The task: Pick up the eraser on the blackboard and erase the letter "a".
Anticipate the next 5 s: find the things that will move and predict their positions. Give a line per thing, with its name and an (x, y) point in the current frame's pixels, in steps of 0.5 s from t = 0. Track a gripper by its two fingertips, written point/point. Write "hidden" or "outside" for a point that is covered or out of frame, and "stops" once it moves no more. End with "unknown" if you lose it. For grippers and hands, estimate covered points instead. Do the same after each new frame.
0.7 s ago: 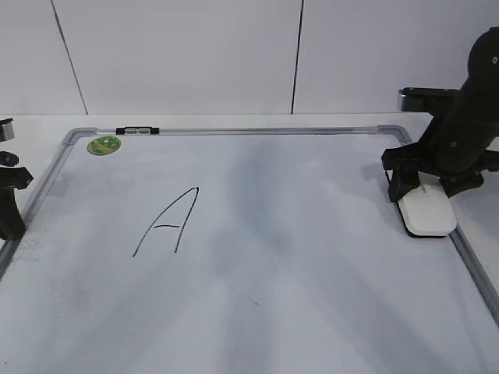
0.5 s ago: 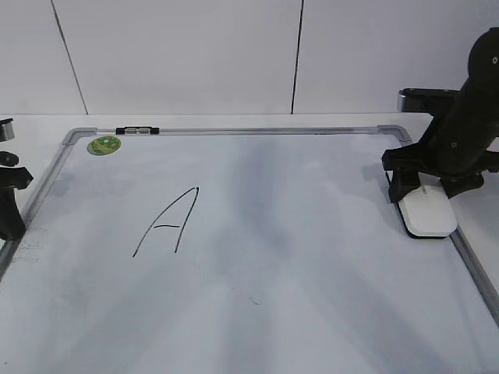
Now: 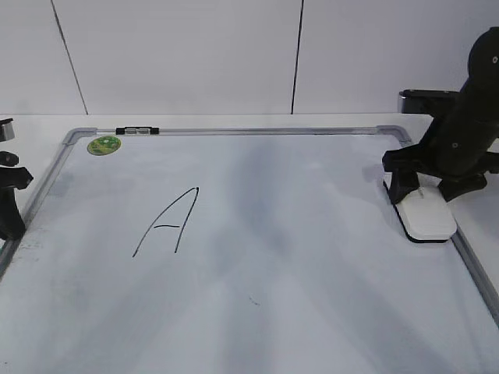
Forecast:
robot's left gripper: (66, 207)/(71, 206) (66, 207)/(71, 206) (66, 205)/(72, 204) (61, 158)/(86, 155) (35, 124)/(66, 122) outside/(38, 34) outside outside outside outside outside
robot's right gripper: (393, 199)/(433, 198) (396, 178)/(438, 177) (406, 111)/(447, 110) (406, 111)/(447, 110) (419, 86)/(462, 85) (450, 108)/outside (486, 105)/outside outside outside outside outside

